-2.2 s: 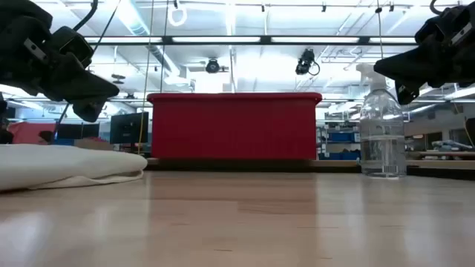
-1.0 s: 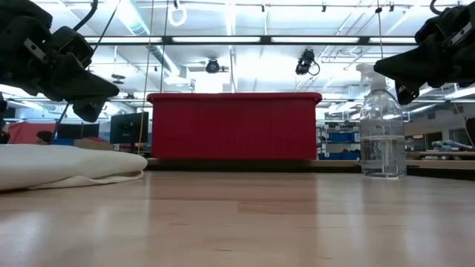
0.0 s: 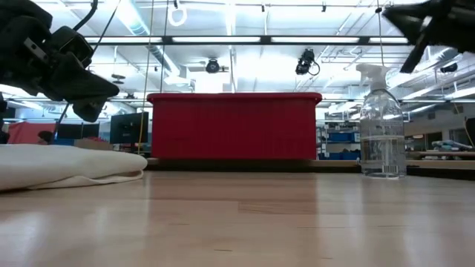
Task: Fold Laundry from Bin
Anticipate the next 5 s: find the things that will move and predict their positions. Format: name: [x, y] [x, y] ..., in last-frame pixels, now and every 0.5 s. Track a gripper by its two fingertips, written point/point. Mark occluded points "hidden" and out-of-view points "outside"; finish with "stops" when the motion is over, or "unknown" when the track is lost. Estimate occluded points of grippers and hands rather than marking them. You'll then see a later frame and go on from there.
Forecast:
robot's left gripper: [117, 93]/[115, 91] [126, 71]/[125, 68] [149, 46]/[149, 43] [186, 46]/[190, 39] [186, 57]/[192, 49] [181, 73]/[187, 67] [183, 81]/[189, 76] [171, 93]/[179, 88] [172, 93]/[180, 89] [173, 93]/[180, 89] [183, 100]/[189, 97]
robot's right gripper: [385, 9]/[383, 13] outside outside outside/[327, 2] [282, 32]/[292, 42] [271, 68]/[281, 75] [274, 76]/[284, 81] [290, 88]/[300, 92] stops

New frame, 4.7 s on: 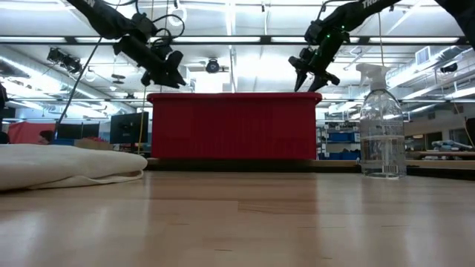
black shirt: hidden hidden hidden hidden hidden hidden hidden [252, 88] [250, 50] [243, 42] [237, 33]
robot's left gripper: [180, 87]/[186, 85] [182, 104]/[188, 101] [177, 107]/[183, 103] [180, 100]/[186, 95] [183, 82]/[189, 78] [181, 84]/[186, 79] [179, 85]/[185, 81] [177, 74]/[182, 70] [173, 57]/[178, 52] [186, 26]/[191, 21] [209, 33]/[213, 26]
robot's right gripper: [294, 89]/[305, 94] [295, 95]/[307, 98] [300, 98]/[311, 101] [279, 88]/[289, 92] [250, 98]/[256, 97] [255, 120]/[260, 117] [257, 105]/[257, 105] [255, 35]/[255, 35] outside outside outside

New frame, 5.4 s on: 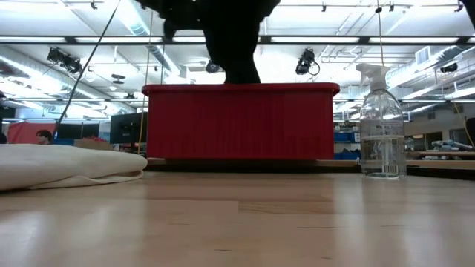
black shirt: [232, 26] [281, 57] [330, 89] [373, 130] [381, 163] [379, 171] [379, 171] [379, 171] [379, 171] [383, 177] [386, 186]
robot's left gripper: [205, 28]/[207, 19] [182, 34]/[181, 23] [161, 58]/[158, 48] [174, 57]/[174, 45] [185, 75]/[189, 66] [190, 98]/[195, 92] [193, 115]/[198, 110] [196, 104]/[202, 95] [196, 93]/[206, 81] [179, 86]/[191, 73] [175, 90]/[184, 79]
robot's right gripper: outside outside outside [463, 60]/[460, 64] [356, 45]/[355, 65] [279, 77]/[289, 84] [283, 93]/[292, 96] [270, 80]/[275, 88] [271, 115]/[272, 121] [330, 163]/[326, 166] [353, 123]/[350, 128]

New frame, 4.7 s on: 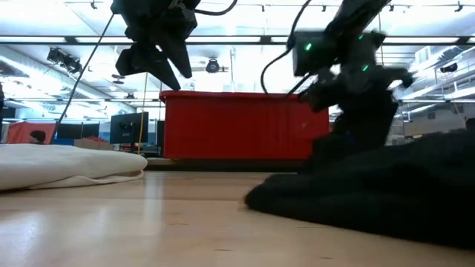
black shirt: [386, 182] [386, 187] [386, 187] [386, 187] [386, 187] [386, 187] [386, 188] [386, 189] [373, 187] [308, 173] [243, 160]
robot's left gripper: [177, 89]/[187, 77] [172, 91]/[181, 81] [175, 93]/[183, 84] [174, 94]/[183, 83] [209, 95]/[220, 80] [245, 131]/[260, 111] [262, 165]/[281, 148] [284, 195]/[304, 180] [278, 212]/[278, 212] [178, 119]/[178, 119] [186, 86]/[186, 86]
robot's right gripper: [379, 154]/[371, 160] [375, 137]/[375, 139] [386, 164]/[388, 161] [379, 160]/[383, 159] [311, 98]/[311, 104] [305, 152]/[299, 154] [346, 177]/[344, 179] [328, 171]/[328, 172] [329, 170]/[329, 171] [325, 134]/[325, 134] [314, 85]/[316, 87]

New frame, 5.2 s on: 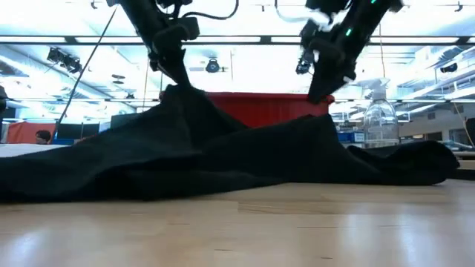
black shirt: [217, 154] [214, 156] [215, 151] [231, 126] [248, 101] [206, 96] [200, 96] [206, 95] [254, 90] [285, 90] [245, 100]
robot's left gripper: [189, 90]/[189, 90] [188, 91]/[188, 91] [188, 91]/[188, 91] [196, 76]/[196, 76] outside outside outside outside outside outside outside
robot's right gripper: [308, 103]/[315, 105] [280, 135]/[281, 139] [284, 152]/[284, 152] [328, 28]/[328, 28] [323, 16]/[324, 20] [296, 27]/[298, 37] [238, 55]/[244, 62] [229, 73]/[230, 73] [300, 24]/[300, 24] outside outside

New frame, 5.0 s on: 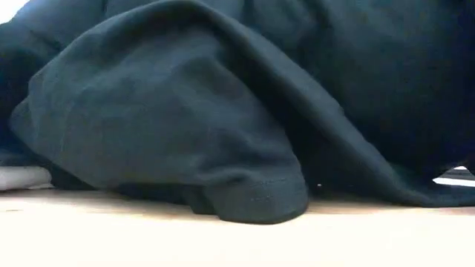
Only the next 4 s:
black shirt: [245, 100] [250, 114] [256, 128] [261, 142] [261, 142] [261, 142] [262, 144] [263, 149] [265, 154]
robot's left gripper: outside [182, 39]/[182, 39] [193, 107]/[196, 108] [189, 67]/[194, 64] [195, 74]/[196, 68] [178, 49]/[176, 36] [174, 41]/[166, 21] [176, 109]/[171, 102] [167, 149]/[166, 148]
robot's right gripper: outside [341, 62]/[341, 63] [339, 117]/[339, 118] [333, 100]/[336, 105] [333, 65]/[336, 74] [341, 48]/[346, 61] [388, 38]/[383, 58] [414, 139]/[409, 138] [399, 185]/[400, 184]

